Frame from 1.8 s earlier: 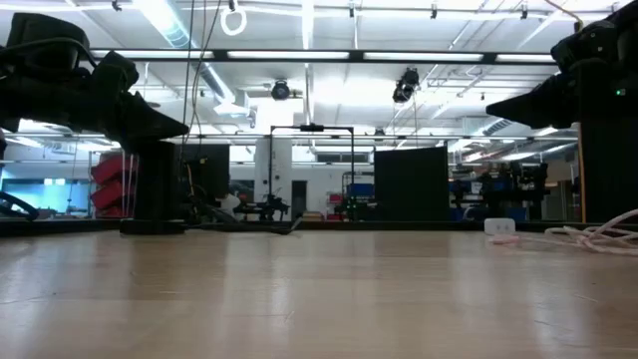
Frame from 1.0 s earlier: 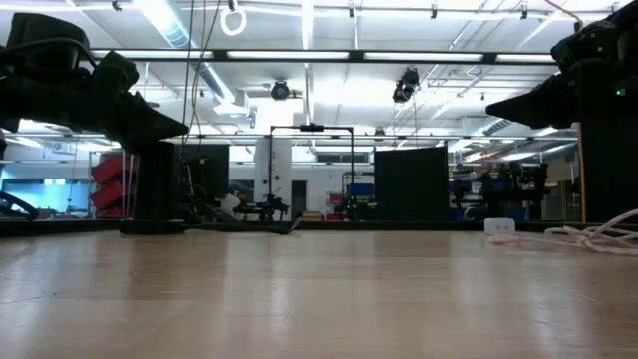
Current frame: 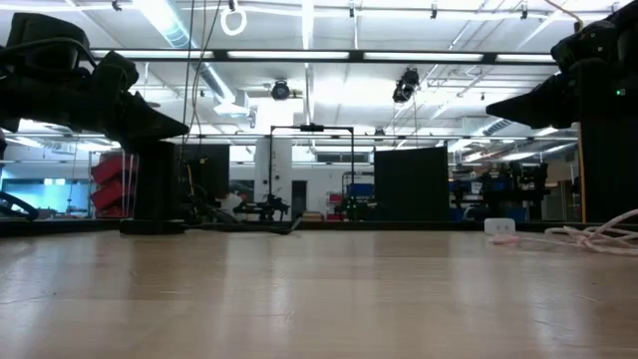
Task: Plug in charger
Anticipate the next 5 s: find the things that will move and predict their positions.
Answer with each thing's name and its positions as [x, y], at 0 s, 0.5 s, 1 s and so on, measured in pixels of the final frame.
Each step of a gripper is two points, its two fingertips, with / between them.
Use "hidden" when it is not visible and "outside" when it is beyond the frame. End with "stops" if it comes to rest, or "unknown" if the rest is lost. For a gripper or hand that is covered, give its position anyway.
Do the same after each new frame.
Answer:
robot's left gripper: [187, 132]/[187, 132] [187, 132]/[187, 132] [187, 132]/[187, 132] [187, 132]/[187, 131] [190, 113]/[190, 113] [186, 59]/[187, 55] [182, 120]/[196, 115] [171, 118]/[187, 117] [170, 106]/[190, 100] [165, 125]/[188, 121] [147, 137]/[173, 134]

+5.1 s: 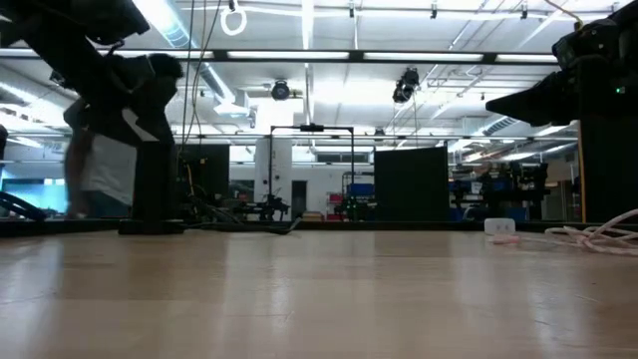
black power strip tower: [153, 189] [169, 185] [185, 180] [207, 174] [256, 159] [288, 149] [294, 171] [319, 179] [325, 179] [328, 176] [333, 173]
robot's left gripper: [144, 145]/[171, 142] [151, 163]/[179, 159] [156, 169]/[181, 166] [201, 147]/[219, 134] [243, 138]/[261, 125] [281, 123]/[301, 111] [278, 150]/[303, 134] [303, 155]/[333, 145] [312, 148]/[341, 141] [315, 145]/[343, 139] [319, 143]/[347, 134]
robot's right gripper: [489, 106]/[488, 107] [489, 106]/[488, 107] [489, 104]/[488, 105] [488, 100]/[487, 100] [487, 99]/[486, 100] [486, 97]/[486, 97] [486, 96]/[485, 97] [486, 81]/[485, 82] [482, 100]/[479, 104] [457, 129]/[454, 135] [381, 148]/[386, 156]

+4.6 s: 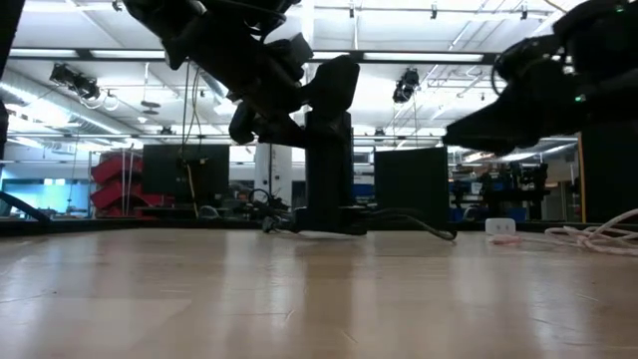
black power strip tower: [329, 176] [333, 172] [338, 168] [351, 172] [366, 178] [367, 181] [360, 181] stops
robot's left gripper: [316, 144]/[345, 137] [319, 142]/[347, 134] [325, 141]/[354, 130] [324, 144]/[356, 135] [322, 105]/[349, 98] [326, 103]/[350, 97] [319, 97]/[339, 89] [283, 99]/[298, 85] stops
robot's right gripper: [446, 130]/[443, 138] [364, 155]/[372, 161] [320, 175]/[333, 178] [324, 187]/[334, 188] [360, 188]/[354, 192] [359, 188]/[354, 192] [344, 197]/[341, 200] [347, 199]/[344, 205] [376, 190]/[370, 196] [422, 174]/[426, 175] [461, 191]/[488, 188]

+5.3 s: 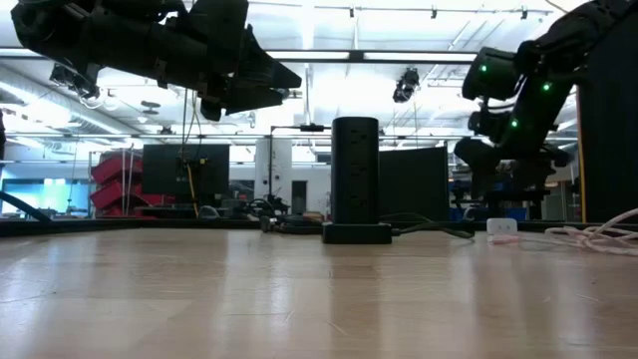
white charger block: [501, 226] [495, 227] [493, 227] [497, 226] [456, 129] [427, 100] [430, 191] [443, 228] [442, 221] [437, 209] [435, 202]
robot's left gripper: [287, 99]/[299, 83] [288, 99]/[300, 82] [288, 98]/[300, 81] [288, 98]/[300, 81] [288, 98]/[300, 81] [288, 96]/[300, 79] [289, 86]/[295, 59] [283, 77]/[289, 40] [289, 74]/[296, 41] [299, 53]/[306, 23] [298, 58]/[306, 29]
robot's right gripper: [476, 197]/[509, 195] [474, 228]/[509, 224] [475, 232]/[504, 229] [484, 231]/[496, 228] [440, 132]/[442, 140] [412, 75]/[407, 92] [413, 222]/[408, 222] [428, 245]/[422, 241] [435, 247]/[426, 244] [428, 184]/[418, 192] [427, 204]/[420, 206]

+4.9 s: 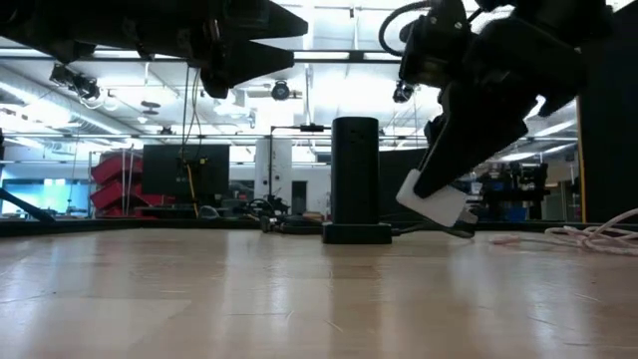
white charger block: [433, 198] [446, 218] [460, 238] [460, 238] [460, 238] [460, 238] [460, 238] [460, 238] [460, 238] [448, 237] [445, 237]
pink charging cable: [590, 237] [590, 237] [590, 237] [590, 237] [590, 237] [585, 236] [538, 197] [538, 182] [543, 186] [544, 185] [537, 187]
robot's right gripper: [420, 198]/[414, 201] [450, 228]/[440, 228] [469, 169]/[459, 173] [511, 234]/[514, 228] [506, 247]/[509, 244] [510, 243]/[510, 243] [474, 109]/[474, 109] [486, 38]/[486, 38] outside outside outside

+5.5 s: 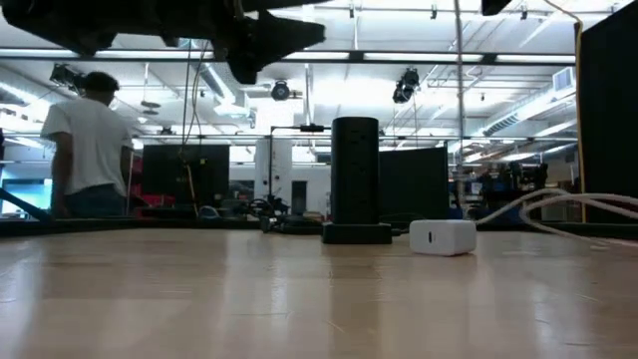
pink charging cable: [528, 189] [525, 192] [522, 192] [518, 193] [514, 193] [508, 195] [476, 201] [438, 205] [403, 208] [406, 218] [423, 228]
robot's left gripper: [331, 29]/outside outside outside outside outside outside [363, 0]/[363, 0] outside [205, 20]/[205, 20] [129, 91]/[129, 91] [90, 140]/[90, 140]
robot's right gripper: outside outside outside outside outside outside outside outside outside [536, 100]/[529, 105] [559, 208]/[556, 207]

